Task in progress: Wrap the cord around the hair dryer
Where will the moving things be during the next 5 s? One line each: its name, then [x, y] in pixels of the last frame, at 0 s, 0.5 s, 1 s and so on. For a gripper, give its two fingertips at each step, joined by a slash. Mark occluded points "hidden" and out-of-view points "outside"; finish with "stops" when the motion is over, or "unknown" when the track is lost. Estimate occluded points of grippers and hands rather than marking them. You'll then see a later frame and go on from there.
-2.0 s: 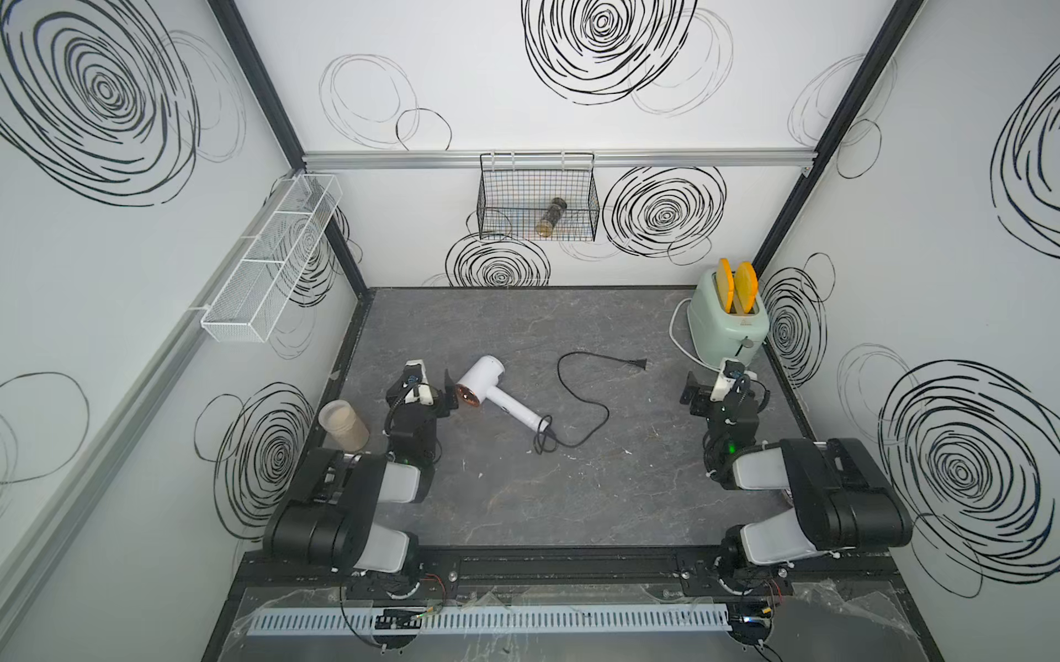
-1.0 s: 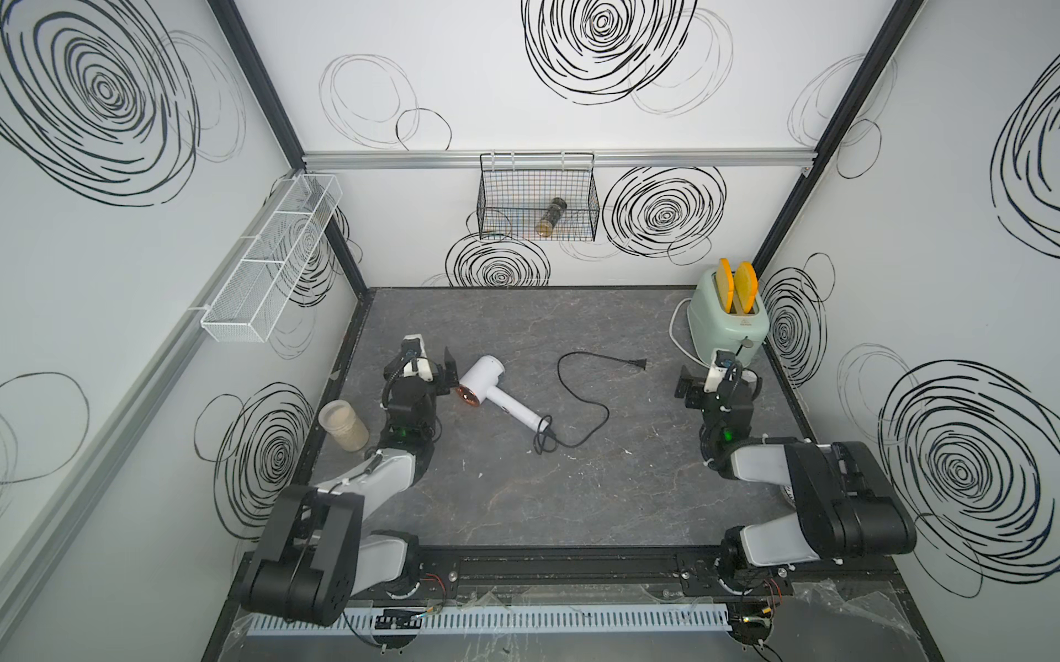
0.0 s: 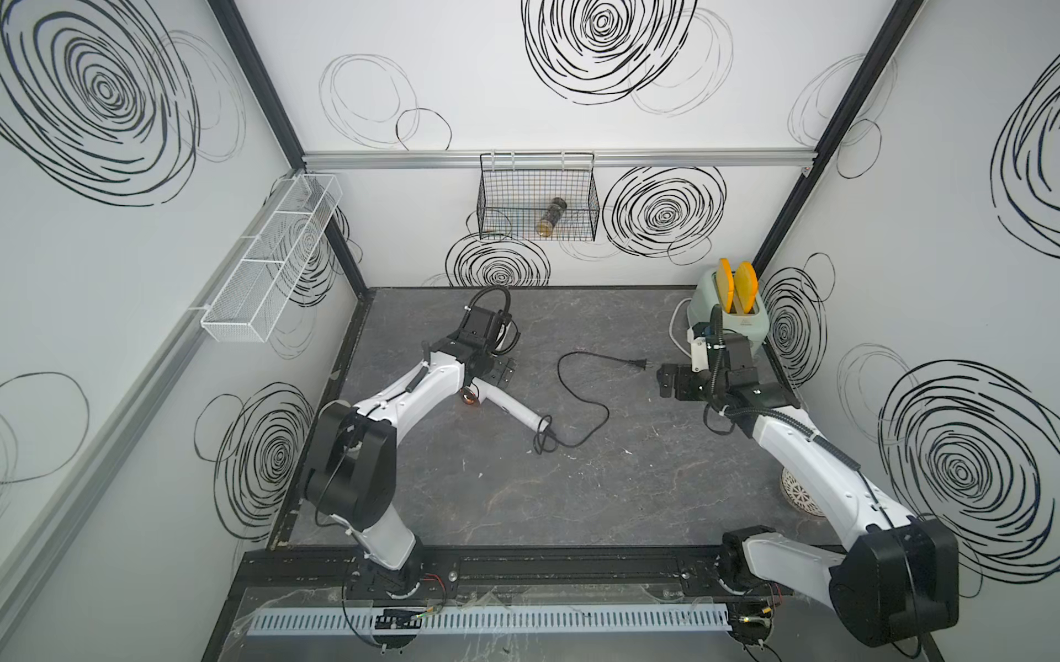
white hair dryer: [495, 391] [495, 391] [495, 391] [492, 389] [485, 374] [474, 370] [436, 352] [441, 343] [453, 335] [465, 327] [485, 323]
black power cord: [583, 401] [583, 401] [583, 401] [583, 400] [578, 399] [574, 394] [562, 370] [569, 370] [580, 376] [590, 380] [595, 377]
left gripper: [479, 359]/[510, 366] [475, 366]/[505, 378] [475, 371]/[501, 386] [475, 371]/[496, 383] [466, 357]/[489, 367] [454, 353]/[477, 363] [413, 335]/[437, 344] [416, 326]/[437, 339] [426, 318]/[444, 337] [437, 311]/[452, 334] [461, 304]/[472, 323]
right gripper: [659, 369]/[666, 389] [662, 371]/[668, 392] [659, 374]/[666, 395] [609, 391]/[622, 414] [556, 380]/[567, 395] [574, 369]/[583, 385] [635, 346]/[641, 355] [641, 349]/[646, 357] [638, 357]/[642, 364] [632, 364]/[636, 369] [599, 368]/[616, 351]

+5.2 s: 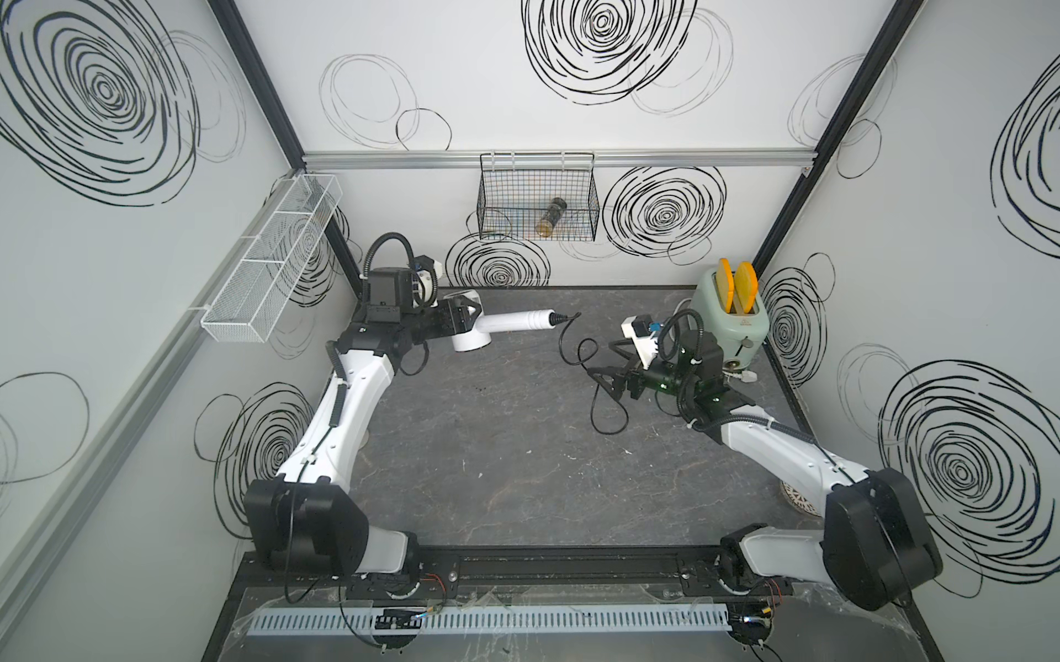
white hair dryer: [492, 321] [499, 321] [500, 319] [499, 316] [499, 316] [496, 311] [513, 326] [526, 342] [533, 372] [532, 364] [497, 324]
black power cord: [596, 376] [601, 374] [598, 376] [596, 374] [596, 374] [590, 370] [587, 378] [583, 382] [587, 363] [589, 386] [567, 347]
left gripper: [469, 301]/[479, 319] [474, 300]/[485, 318] [472, 301]/[485, 319] [470, 298]/[484, 316] [470, 298]/[484, 316] [468, 293]/[481, 312] [483, 310]/[501, 322] [494, 328]/[517, 335] [503, 355]/[526, 363] [509, 340]/[527, 355] [470, 307]/[484, 326]
right gripper: [588, 369]/[609, 344] [591, 349]/[606, 331] [590, 354]/[613, 391] [601, 367]/[619, 397] [596, 386]/[613, 407] [596, 394]/[608, 407] [596, 379]/[603, 387] [600, 355]/[605, 361] [617, 276]/[622, 283] [610, 320]/[615, 327] [603, 366]/[608, 373]

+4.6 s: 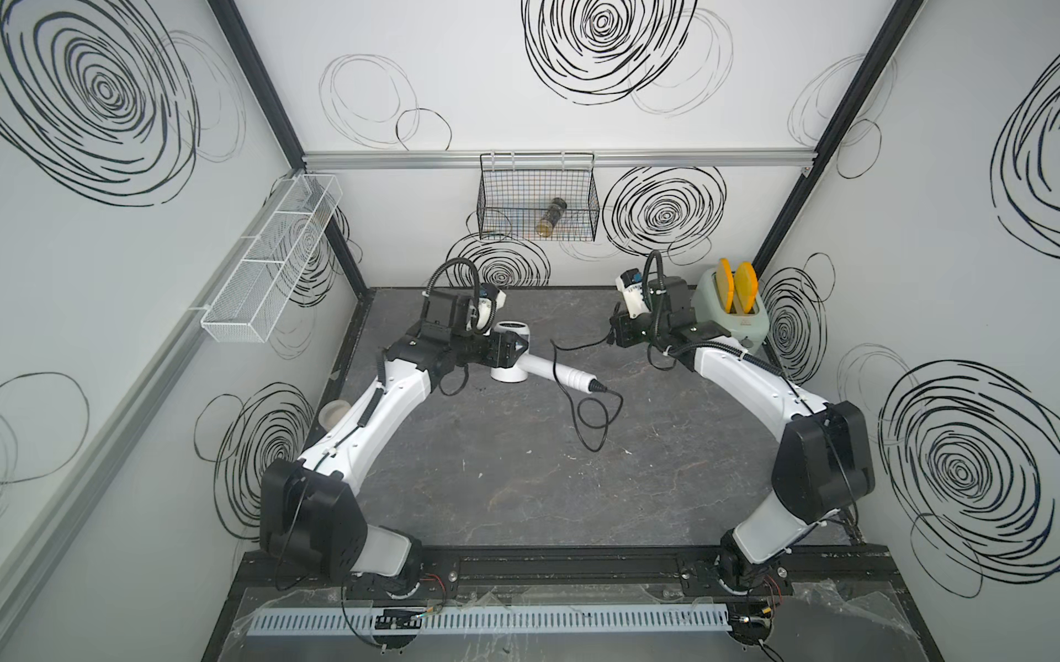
white hair dryer: [532, 361] [489, 314] [462, 311] [482, 323] [543, 359] [557, 372] [521, 336] [472, 313] [450, 307] [447, 314] [433, 324]
black power cord: [590, 392] [561, 336] [552, 353] [565, 359] [575, 366] [586, 389] [569, 355] [540, 322] [527, 317] [555, 312] [579, 320]
left gripper: [510, 334]/[527, 351] [460, 300]/[474, 319] [432, 308]/[454, 321] [452, 314]/[475, 321] [512, 344]/[535, 353] [532, 347]/[547, 361] [494, 316]/[509, 327] [440, 307]/[456, 320] [418, 306]/[439, 322] [417, 311]/[440, 325] [400, 322]/[423, 333]
right gripper: [608, 336]/[613, 343] [601, 374]/[606, 381] [603, 405]/[608, 412] [598, 369]/[603, 376] [556, 305]/[561, 309] [574, 287]/[579, 292] [585, 328]/[590, 334] [593, 358]/[598, 364] [589, 384]/[594, 389] [637, 358]/[642, 365] [708, 348]/[711, 355]

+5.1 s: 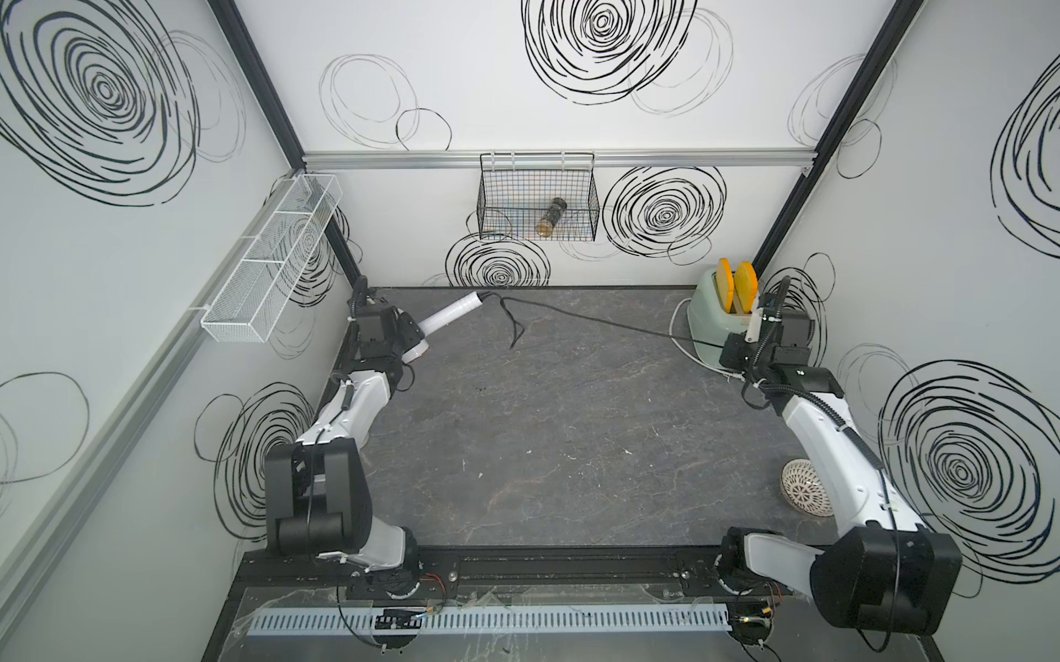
white hair dryer: [429, 326] [442, 315] [455, 312] [470, 324] [475, 324] [442, 311] [428, 317] [452, 314] [474, 313] [495, 324] [516, 335]
black power cord: [583, 323] [589, 352] [595, 376] [600, 394] [600, 384] [601, 376] [607, 370] [606, 369] [605, 372] [605, 392] [606, 413]
left gripper: [396, 324]/[419, 334] [410, 310]/[431, 320] [424, 301]/[443, 312] [439, 301]/[457, 316] [446, 300]/[464, 314] [412, 295]/[429, 311] [398, 302]/[416, 318] [419, 299]/[436, 313] [440, 299]/[457, 311] [462, 310]/[482, 321] [484, 322]/[507, 331]
right gripper: [722, 348]/[725, 354] [685, 346]/[698, 368] [638, 348]/[659, 379] [568, 359]/[600, 384] [555, 331]/[581, 357] [588, 346]/[593, 351] [615, 353]/[623, 353] [586, 355]/[603, 339] [562, 358]/[585, 333] [557, 371]/[576, 362] [551, 383]/[567, 391]

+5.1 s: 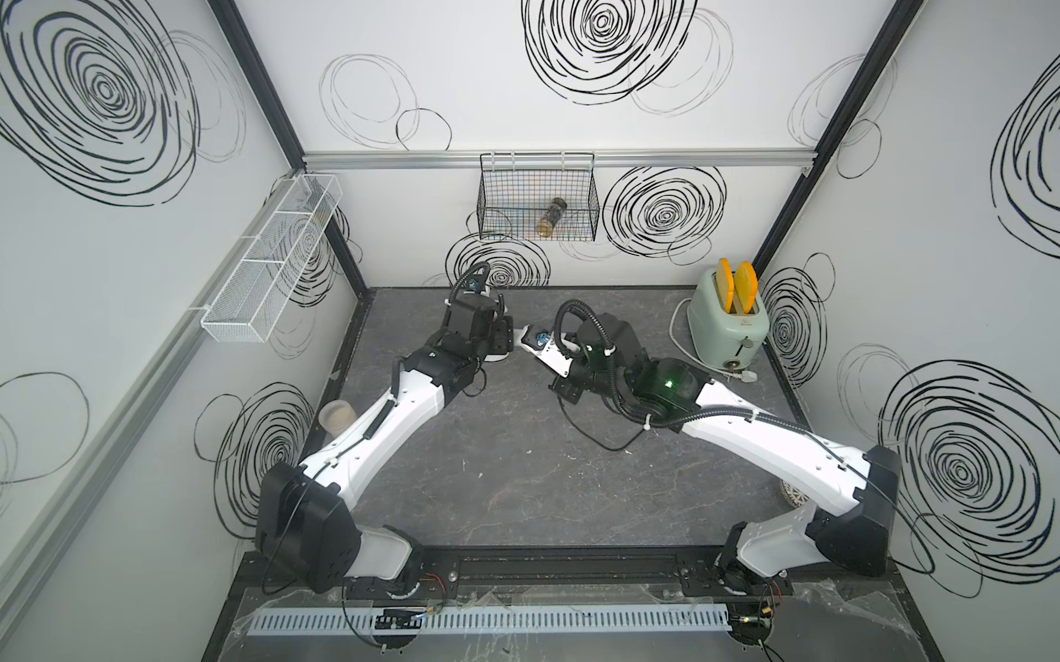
white hair dryer: [520, 338] [517, 344] [515, 339] [510, 328] [524, 331] [528, 345] [526, 364] [532, 377] [544, 384] [556, 391] [558, 393]
black power cord: [606, 417] [607, 413] [604, 402] [591, 396] [603, 397] [606, 404] [610, 398] [615, 396] [618, 404] [622, 411] [623, 412]
left gripper: [489, 324]/[512, 333] [488, 325]/[507, 337] [486, 319]/[502, 332] [479, 315]/[497, 328] [494, 318]/[516, 329] [497, 328]/[517, 338] [495, 331]/[509, 340] [500, 339]/[514, 345] [511, 354]/[530, 358] [521, 369]/[545, 371] [525, 379]/[557, 383]
right gripper: [550, 386]/[565, 397] [575, 346]/[583, 354] [584, 334]/[589, 339] [560, 359]/[565, 364] [555, 339]/[560, 344] [572, 336]/[577, 341] [588, 337]/[593, 342] [598, 342]/[603, 347] [605, 353]/[610, 358] [613, 364]/[618, 369] [617, 365]/[622, 369]

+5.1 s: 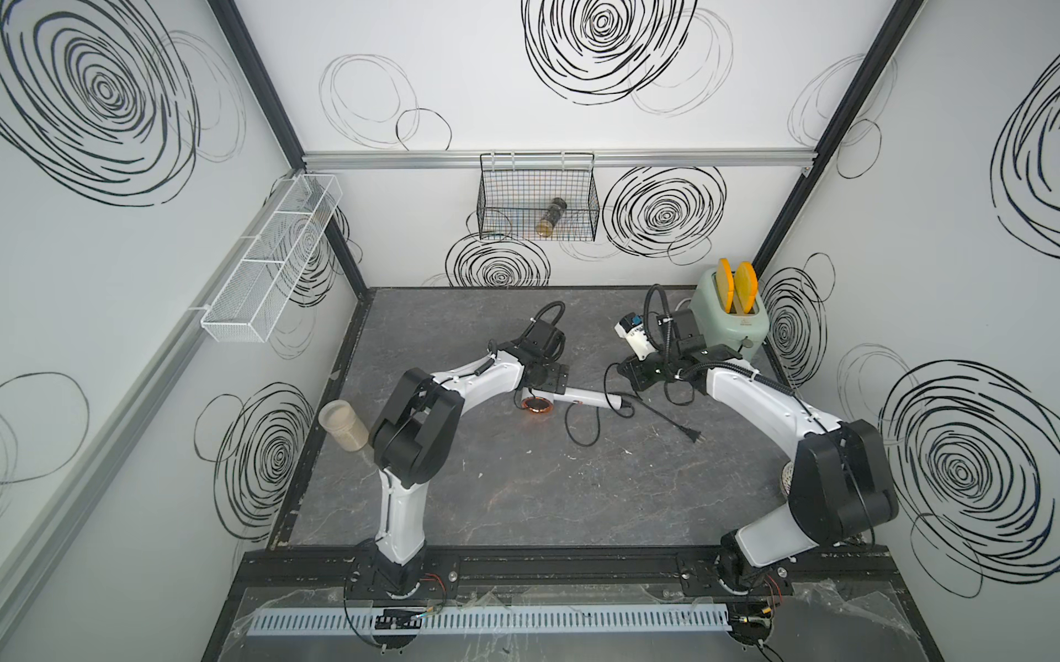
white hair dryer: [558, 394] [549, 392] [528, 383] [524, 376] [533, 365] [523, 352] [510, 357] [517, 359] [530, 356] [539, 393] [543, 399]
left gripper: [525, 381]/[560, 386] [518, 381]/[546, 386] [498, 369]/[523, 374] [498, 354]/[519, 363] [509, 341]/[526, 356] [492, 339]/[512, 351] [477, 344]/[501, 353] [482, 339]/[504, 348] [493, 335]/[509, 345] [492, 329]/[501, 334] [487, 326]/[495, 331]
right gripper: [618, 364]/[623, 369] [622, 361]/[627, 366] [621, 358]/[626, 363] [605, 347]/[610, 352] [590, 346]/[595, 351] [579, 354]/[584, 358] [571, 351]/[576, 356] [576, 352]/[580, 357] [584, 355]/[589, 360] [588, 365]/[601, 354] [595, 359]/[608, 349]

